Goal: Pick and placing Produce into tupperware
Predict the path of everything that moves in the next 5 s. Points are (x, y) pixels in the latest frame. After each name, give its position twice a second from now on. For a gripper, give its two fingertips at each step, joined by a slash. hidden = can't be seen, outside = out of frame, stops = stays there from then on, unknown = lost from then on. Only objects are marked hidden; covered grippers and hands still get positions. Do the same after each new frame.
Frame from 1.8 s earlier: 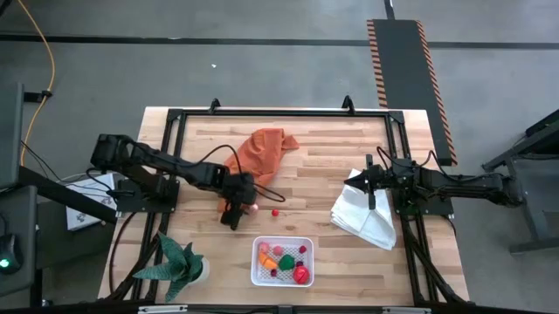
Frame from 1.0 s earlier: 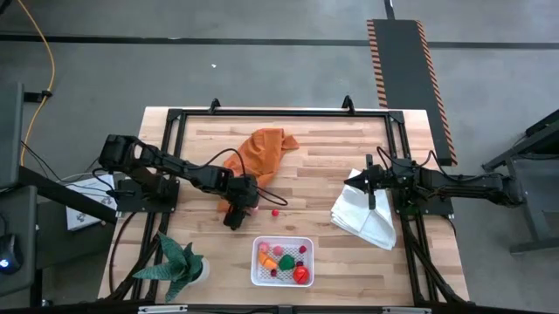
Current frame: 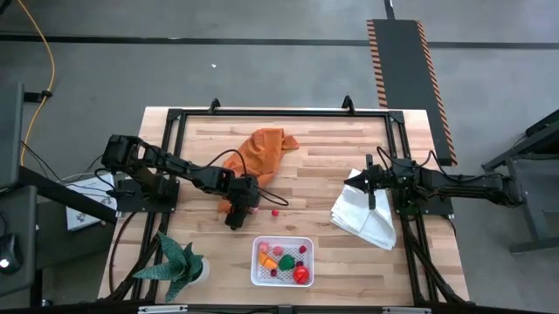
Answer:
robot's left gripper: (255, 203)/(251, 213) (254, 204)/(252, 212) (254, 204)/(252, 211) (257, 202)/(254, 209) (255, 200)/(252, 207) (255, 196)/(252, 204) (254, 191)/(251, 199) (254, 186)/(251, 195) (254, 184)/(251, 192) (255, 192)/(251, 201) (257, 203)/(252, 212)

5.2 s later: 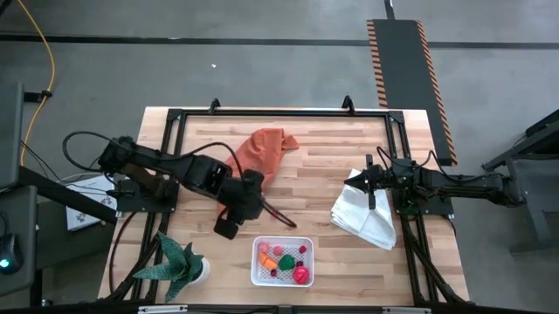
robot's left gripper: (257, 208)/(252, 217) (260, 230)/(256, 240) (267, 239)/(263, 248) (270, 246)/(266, 255) (275, 250)/(270, 258) (278, 252)/(273, 260) (279, 253)/(274, 261) (280, 252)/(274, 263) (279, 253)/(273, 264) (283, 246)/(277, 255) (274, 238)/(270, 244)

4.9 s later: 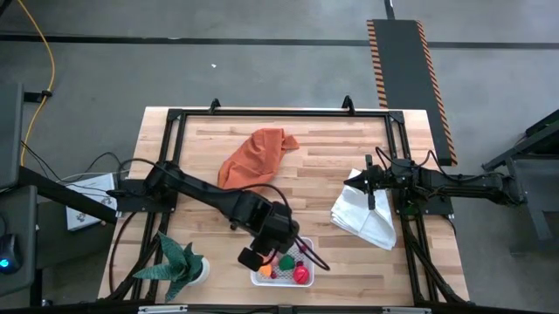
robot's left gripper: (275, 240)/(271, 247) (268, 230)/(265, 235) (267, 215)/(267, 215) (258, 184)/(258, 185) (229, 172)/(229, 173) (212, 180)/(212, 181) (210, 194)/(209, 195) (210, 199)/(210, 200) (215, 200)/(215, 201) (218, 210)/(218, 211) (224, 213)/(223, 218)

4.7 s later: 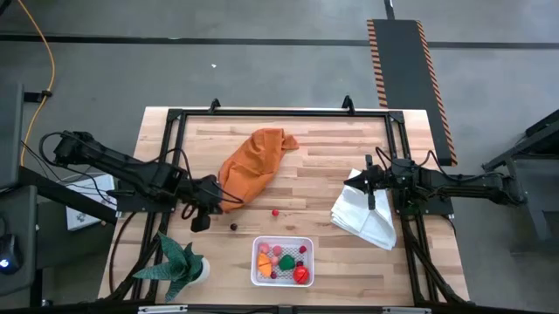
robot's left gripper: (222, 212)/(222, 213) (226, 214)/(225, 221) (228, 221)/(226, 229) (232, 223)/(230, 231) (233, 222)/(231, 233) (235, 222)/(232, 233) (235, 224)/(233, 233) (235, 226)/(234, 232) (234, 228)/(233, 234) (234, 224)/(233, 230) (232, 217)/(230, 223)

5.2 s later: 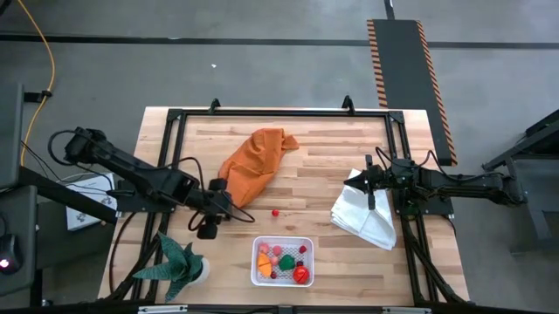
robot's left gripper: (231, 212)/(229, 219) (227, 205)/(225, 212) (224, 194)/(223, 202) (230, 194)/(228, 202) (245, 201)/(242, 210) (258, 221)/(254, 229) (265, 236)/(261, 243) (270, 246)/(266, 253) (273, 255)/(269, 262) (276, 254)/(272, 261) (279, 250)/(276, 256)

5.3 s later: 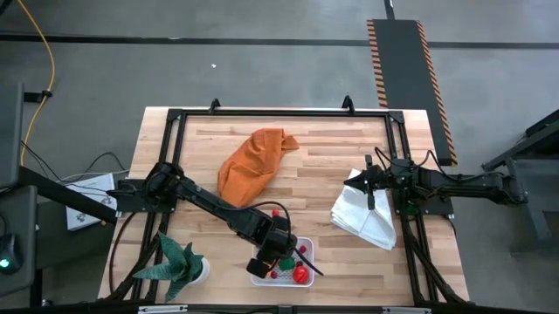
robot's left gripper: (278, 250)/(275, 256) (280, 249)/(277, 256) (281, 248)/(276, 258) (279, 252)/(274, 261) (275, 253)/(273, 258) (275, 246)/(274, 247) (273, 225)/(272, 226) (263, 201)/(262, 202) (253, 181)/(253, 182) (246, 161)/(246, 162) (236, 165)/(236, 166)

